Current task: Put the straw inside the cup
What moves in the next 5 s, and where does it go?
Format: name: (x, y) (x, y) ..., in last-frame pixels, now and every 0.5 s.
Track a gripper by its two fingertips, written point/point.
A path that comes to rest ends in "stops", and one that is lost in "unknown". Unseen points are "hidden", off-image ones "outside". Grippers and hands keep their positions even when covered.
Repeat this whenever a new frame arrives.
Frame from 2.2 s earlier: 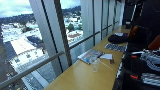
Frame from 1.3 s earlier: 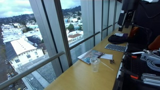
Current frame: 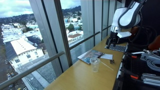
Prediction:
clear plastic straw: (107, 66) (107, 66) (107, 66) (107, 66) (107, 66) (107, 66) (108, 64) (109, 58) (113, 51) (120, 40) (118, 35)
gripper: (114, 46)/(108, 48) (110, 52)/(105, 55) (107, 57)/(103, 60) (107, 60)/(102, 64) (105, 62)/(102, 64) (104, 63)/(103, 64) (104, 64)/(104, 64) (105, 61)/(105, 61) (108, 50)/(108, 50) (115, 40)/(115, 40) (112, 37)/(112, 37)

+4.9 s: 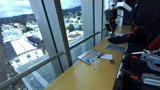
clear plastic straw: (119, 35) (113, 38) (106, 41) (102, 45) (102, 50) (102, 54) (101, 56) (100, 57) (100, 57) (98, 60) (96, 62)
gripper: (112, 37)/(112, 37) (109, 39)/(109, 39) (103, 42)/(103, 42) (99, 48)/(99, 48) (99, 53)/(99, 53) (100, 57)/(100, 57) (99, 58)/(99, 58) (98, 59)/(98, 59) (98, 60)/(98, 60) (98, 60)/(96, 59) (98, 56)/(91, 54)

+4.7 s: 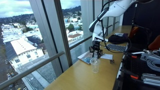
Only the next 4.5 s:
gripper: (98, 59)/(94, 57) (99, 53)/(90, 50) (113, 48)/(105, 48) (130, 40)/(130, 43) (119, 41)/(119, 46) (106, 39)/(106, 44) stops

